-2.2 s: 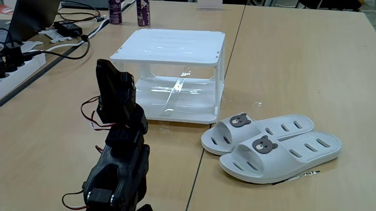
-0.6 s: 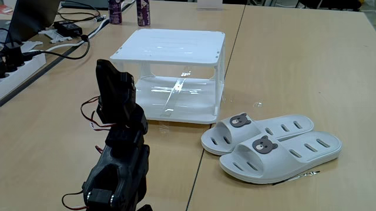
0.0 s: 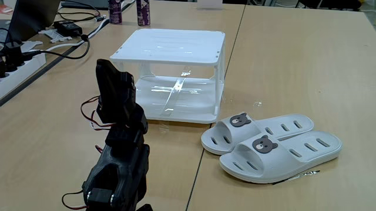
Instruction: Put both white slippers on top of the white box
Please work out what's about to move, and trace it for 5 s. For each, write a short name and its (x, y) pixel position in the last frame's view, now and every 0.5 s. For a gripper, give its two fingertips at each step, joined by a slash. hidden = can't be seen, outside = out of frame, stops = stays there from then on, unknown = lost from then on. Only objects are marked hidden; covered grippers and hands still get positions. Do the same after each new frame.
white slipper with bear: (257, 133) (257, 133) (257, 133) (257, 133) (257, 133) (257, 133) (259, 132) (262, 130) (267, 128) (276, 115) (285, 51)
gripper: (101, 65)/(101, 65) (102, 63)/(102, 63) (152, 44)/(152, 44) (164, 106)/(164, 106) (205, 129)/(205, 129) (219, 120)/(217, 127) (243, 118)/(241, 128) (251, 110)/(249, 119) (249, 102)/(247, 111) (256, 101)/(256, 102) (272, 31)/(272, 31)

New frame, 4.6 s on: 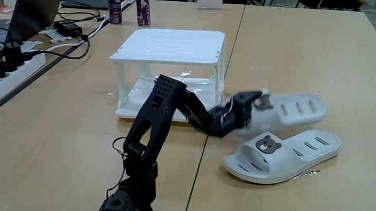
white slipper with bear: (277, 112) (287, 36) (201, 5) (109, 9) (122, 15) (135, 21) (137, 27) (136, 35) stops
gripper: (263, 91)/(263, 92) (268, 13)/(268, 14) outside outside outside (131, 0)/(131, 1) (133, 16)/(133, 16) (134, 22)/(132, 33) (137, 27)/(135, 40) outside outside

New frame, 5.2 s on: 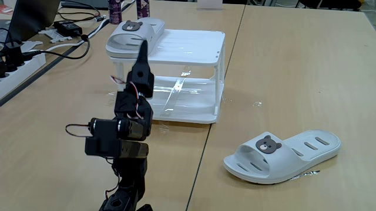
white slipper with bear: (281, 156) (281, 156) (281, 156) (281, 156) (289, 147) (310, 123) (305, 61) (230, 26) (183, 24) (176, 30) (179, 35)
gripper: (146, 36)/(146, 36) (206, 126)/(206, 126) (247, 153)/(247, 153) (258, 144)/(254, 154) (279, 133)/(277, 141) (304, 117)/(304, 117) (302, 24)/(302, 25) outside (167, 5)/(167, 5) (171, 8)/(171, 8) (179, 8)/(177, 18)

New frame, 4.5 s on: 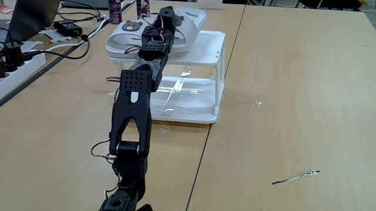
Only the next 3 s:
white slipper with bear: (176, 30) (179, 35) (182, 40) stops
gripper: (171, 8)/(171, 8) (179, 8)/(177, 18) (178, 18)/(175, 29) (171, 13)/(169, 25) outside (122, 20)/(122, 20) (104, 66)/(104, 66)

